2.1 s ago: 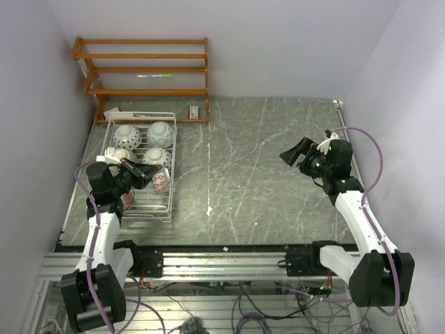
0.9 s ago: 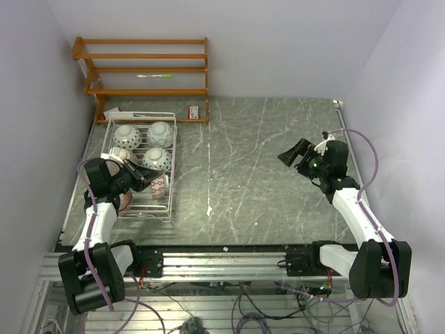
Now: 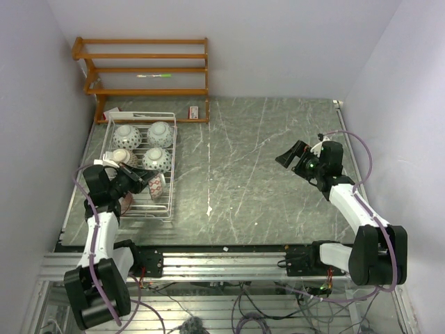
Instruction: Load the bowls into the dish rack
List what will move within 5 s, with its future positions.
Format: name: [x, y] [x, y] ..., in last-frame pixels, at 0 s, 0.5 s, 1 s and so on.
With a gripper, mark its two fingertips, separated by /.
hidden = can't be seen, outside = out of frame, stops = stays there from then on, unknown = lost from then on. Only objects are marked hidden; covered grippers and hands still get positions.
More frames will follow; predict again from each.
red diamond-patterned bowl with blue interior: [156, 185] [160, 180] [159, 175] [156, 176] [155, 181] [156, 189] [162, 179] [164, 177] [160, 180] [157, 182] [147, 186]
robot's left gripper: [156, 173]/[156, 172] [162, 168]/[162, 167] [161, 167]/[161, 166] [158, 170]/[160, 166] [156, 176]/[158, 174] [157, 180]/[159, 178] [163, 166]/[164, 164] [165, 166]/[166, 164] [161, 170]/[162, 168] [160, 172]/[161, 170] [150, 174]/[152, 172]

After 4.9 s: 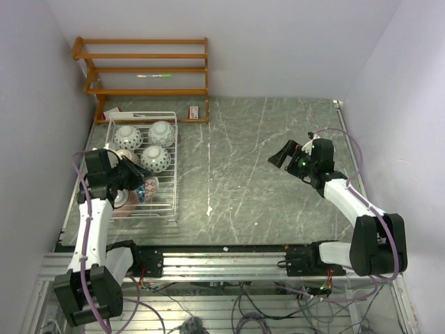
red diamond-patterned bowl with blue interior: [147, 188] [145, 175] [148, 188] [154, 186] [159, 187] [159, 187] [159, 187] [159, 187] [159, 186] [161, 184] [162, 176]
robot's left gripper: [151, 175]/[153, 173] [155, 164]/[157, 163] [163, 180]/[165, 179] [161, 182]/[175, 176] [139, 154]/[164, 146] [83, 171]/[111, 159] [77, 185]/[106, 174] [76, 190]/[105, 180] [73, 194]/[102, 184] [72, 195]/[101, 185] [64, 195]/[94, 184]
robot's right gripper: [269, 159]/[285, 167] [268, 158]/[284, 165] [268, 158]/[284, 166] [268, 159]/[284, 166] [238, 150]/[257, 152] [162, 171]/[182, 163] [134, 189]/[155, 179] [138, 191]/[148, 186] [142, 192]/[151, 187] [147, 187]/[149, 186] [149, 189]/[151, 188]

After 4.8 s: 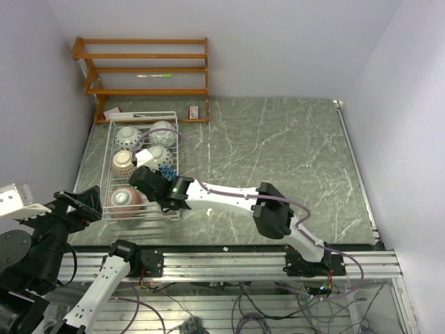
red diamond-patterned bowl with blue interior: [162, 181] [161, 167] [157, 175] [153, 184] [153, 189] [158, 189] [160, 188] [160, 188] [161, 189] [159, 183] [158, 182]
pink bowl: [124, 202] [124, 202] [124, 202] [124, 202] [127, 203] [132, 204] stops
robot's left gripper: [67, 195]/[97, 185] [61, 192]/[92, 181] [59, 189]/[91, 177] [61, 188]/[92, 177] [60, 188]/[92, 177] [60, 189]/[92, 177] [59, 189]/[91, 177] [54, 191]/[87, 179] [54, 191]/[86, 179] stops
robot's right gripper: [150, 188]/[152, 187] [151, 167]/[152, 167] [146, 181]/[146, 181] [145, 182]/[145, 183] [148, 181]/[149, 184] [149, 181]/[157, 184] [139, 189]/[152, 184] [142, 196]/[154, 187] [145, 194]/[147, 193] [157, 186]/[158, 186] [144, 181]/[144, 182]

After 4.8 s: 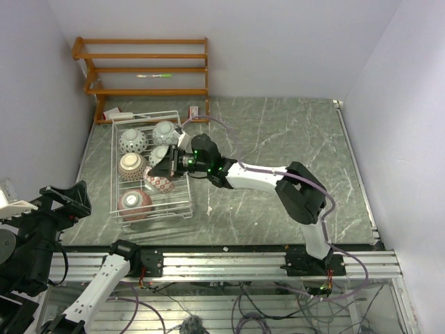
red diamond-patterned bowl with blue interior: [159, 180] [157, 186] [157, 190] [160, 189] [165, 190] [170, 190] [174, 191] [177, 191] [182, 191] stops
white wire dish rack: [149, 166] [148, 166] [148, 166] [149, 166] [152, 167] [154, 167] [156, 168] stops
pink bowl: [134, 205] [133, 205] [133, 205] [134, 205] [139, 206] [142, 207] [145, 207] stops
robot's left gripper: [51, 192]/[84, 180] [48, 193]/[81, 180] [48, 191]/[82, 179] [50, 190]/[84, 178] [52, 189]/[85, 177] [52, 189]/[85, 177] [53, 189]/[86, 177] [53, 189]/[86, 177] [53, 189]/[86, 177] [62, 185]/[96, 174] [109, 171]/[139, 166]
robot's right gripper: [149, 175]/[149, 175] [148, 181]/[148, 182] [152, 180]/[153, 180] [157, 177]/[158, 178] [162, 173]/[165, 176] [162, 172]/[169, 175] [163, 174]/[175, 175] [163, 175]/[178, 173] [164, 177]/[181, 172] [163, 166]/[183, 155] [228, 150]/[253, 148]

